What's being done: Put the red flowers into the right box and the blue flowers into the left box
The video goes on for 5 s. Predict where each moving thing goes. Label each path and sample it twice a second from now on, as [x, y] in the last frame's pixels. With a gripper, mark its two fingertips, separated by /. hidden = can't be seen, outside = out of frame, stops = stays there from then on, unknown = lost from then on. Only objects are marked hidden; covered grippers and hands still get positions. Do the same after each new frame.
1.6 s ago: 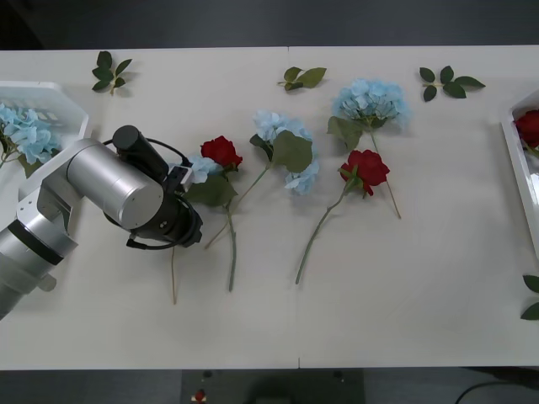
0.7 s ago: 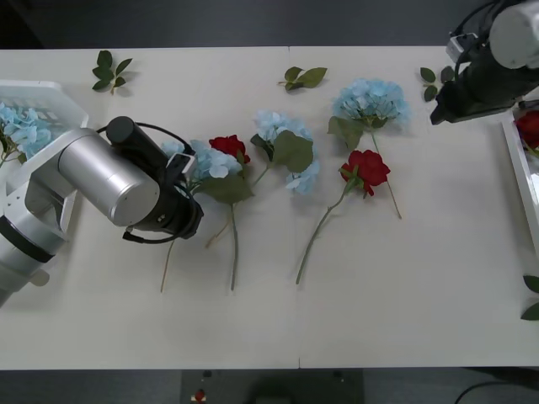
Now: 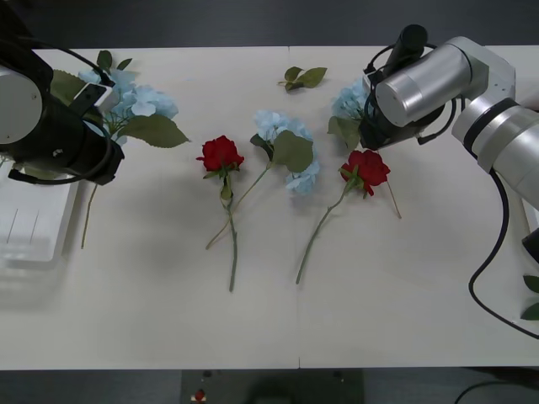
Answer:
blue hydrangea flower: [121, 136] [74, 124] [27, 112] [3, 115] [5, 129] [5, 133] [4, 136] [4, 136] [4, 136] hidden hidden
blue hydrangea flower: [370, 126] [370, 126] [370, 126] [370, 126] [378, 120] [404, 99] [417, 75] [390, 51] [348, 54] [304, 63] [267, 67]
robot's left gripper: [108, 169]/[108, 169] [25, 156]/[25, 156] outside outside outside outside outside [37, 148]/[8, 141] [89, 146]/[83, 131] [126, 149]/[131, 126] [182, 165]/[188, 144]
robot's right gripper: [365, 142]/[398, 130] [368, 141]/[401, 130] [362, 150]/[392, 139] [372, 149]/[383, 145] [377, 148]/[377, 147] [396, 132]/[397, 132] [425, 97]/[426, 97] [382, 76]/[382, 76] [337, 76]/[337, 76] [286, 86]/[286, 86] [251, 87]/[252, 87]

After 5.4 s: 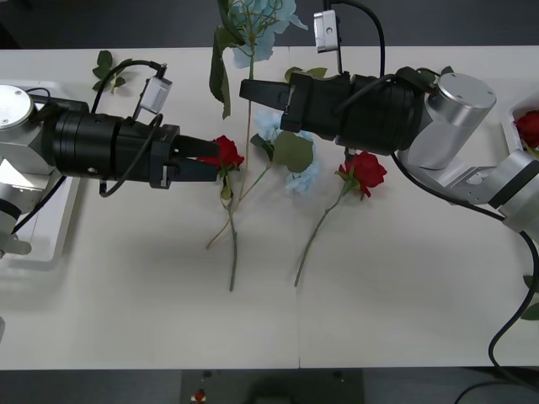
blue hydrangea flower: [251, 64] [251, 64] [251, 64] [250, 64] [247, 63] [219, 57] [148, 48] [60, 39] [7, 34] hidden hidden
robot's left gripper: [217, 171]/[219, 151] [250, 173]/[251, 153] [267, 176]/[267, 167] [267, 171]/[267, 171] [267, 169]/[267, 169] [234, 166]/[234, 166] [153, 148]/[153, 148] [51, 106]/[51, 106] outside outside outside
robot's right gripper: [240, 84]/[240, 84] [240, 84]/[240, 84] [240, 84]/[240, 84] [239, 84]/[239, 84] [235, 82]/[246, 79] [234, 77]/[250, 74] [278, 87]/[287, 75] [307, 108]/[322, 122] [303, 147]/[335, 176] [320, 170]/[361, 197] [322, 179]/[360, 209]

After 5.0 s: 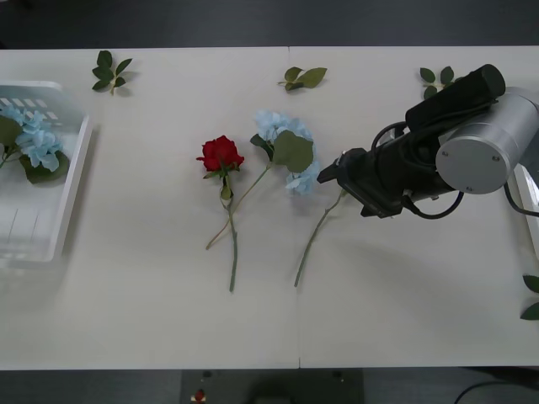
red rose: [346, 199] [346, 199] [346, 199] [346, 199] [347, 199] [353, 195] [379, 179] [468, 130] [534, 93] hidden hidden
robot's left gripper: outside outside outside [7, 178]/outside [127, 186]/[80, 189] [195, 184]/[149, 184] [229, 179]/[186, 180] [235, 194]/[193, 190] [236, 209]/[195, 202] [229, 210]/[199, 204] [213, 208]/[213, 208]
robot's right gripper: [322, 179]/[360, 209] [322, 179]/[358, 208] [322, 195]/[358, 219] [319, 197]/[349, 217] [331, 203]/[345, 213] [338, 205]/[338, 205] [370, 179]/[370, 180] [487, 142]/[487, 142] outside outside outside

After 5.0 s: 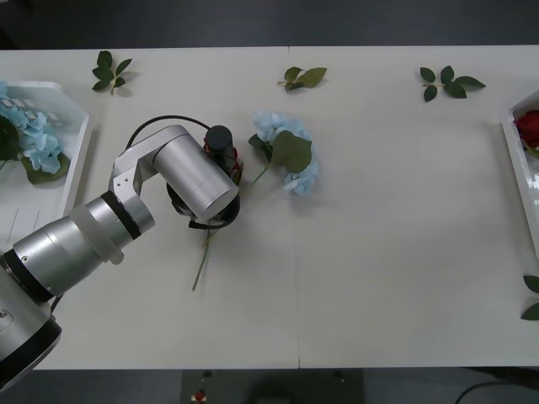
red rose: [216, 195] [203, 166] [193, 134] [201, 91] [216, 72] [243, 72] [259, 72] stops
robot's left gripper: [213, 208]/[213, 208] [208, 184]/[207, 184] [189, 151]/[189, 151] [196, 117]/[195, 117] [214, 88]/[214, 88] [257, 93]/[257, 93] [263, 92]/[263, 92] stops
robot's right gripper: outside outside outside outside [474, 141]/[502, 135] [435, 177]/[442, 165] [437, 175]/[417, 165] [376, 189]/[354, 178] [309, 169]/[299, 160] [266, 171]/[258, 166] [225, 168]/[224, 165]

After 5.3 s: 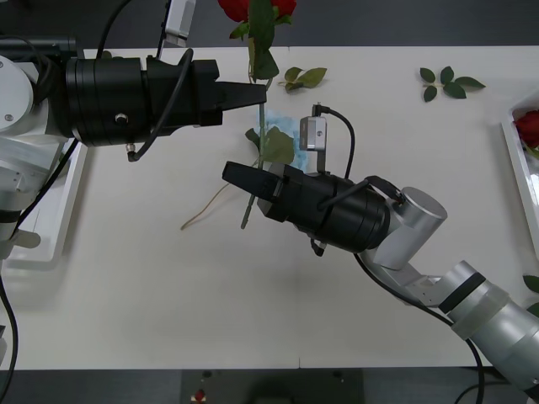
blue hydrangea flower: [264, 162] [264, 162] [264, 162] [264, 162] [264, 162] [264, 162] [264, 162] [264, 162] [263, 162] [260, 147] [254, 111]
red rose: [259, 72] [261, 72] [259, 75] [313, 80] [430, 72] [531, 67] hidden hidden hidden hidden hidden
robot's left gripper: [263, 92]/[263, 92] [264, 91]/[261, 93] [274, 87]/[254, 96] [271, 94]/[252, 102] [239, 127]/[210, 120] [219, 178]/[187, 157] [234, 188]/[203, 164] [246, 190]/[217, 166] [239, 191]/[229, 179] [231, 187]/[231, 186] [216, 144]/[216, 144]
robot's right gripper: [222, 167]/[222, 165] [223, 166]/[223, 165] [226, 164]/[226, 164] [297, 165]/[297, 165] [426, 145]/[426, 145] [537, 145]/outside outside outside outside outside outside

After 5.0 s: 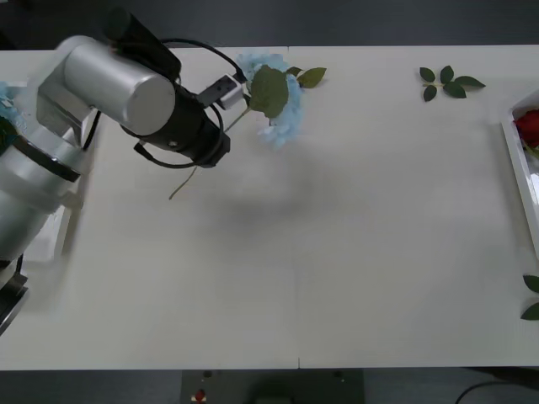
blue hydrangea flower: [254, 111] [77, 72] hidden [3, 139] [35, 156] [62, 174] [82, 192] [89, 199] stops
robot's left gripper: [216, 144]/[216, 144] [50, 121]/[49, 121] outside outside outside outside [26, 165]/outside [99, 186]/[79, 149] [145, 193]/[146, 137] [145, 194]/[152, 145] [138, 195]/[146, 146]
robot's right gripper: outside [514, 170]/[527, 156] [441, 149]/[444, 131] [364, 144]/[363, 118] [308, 146]/[306, 115] [301, 151]/[297, 119] stops

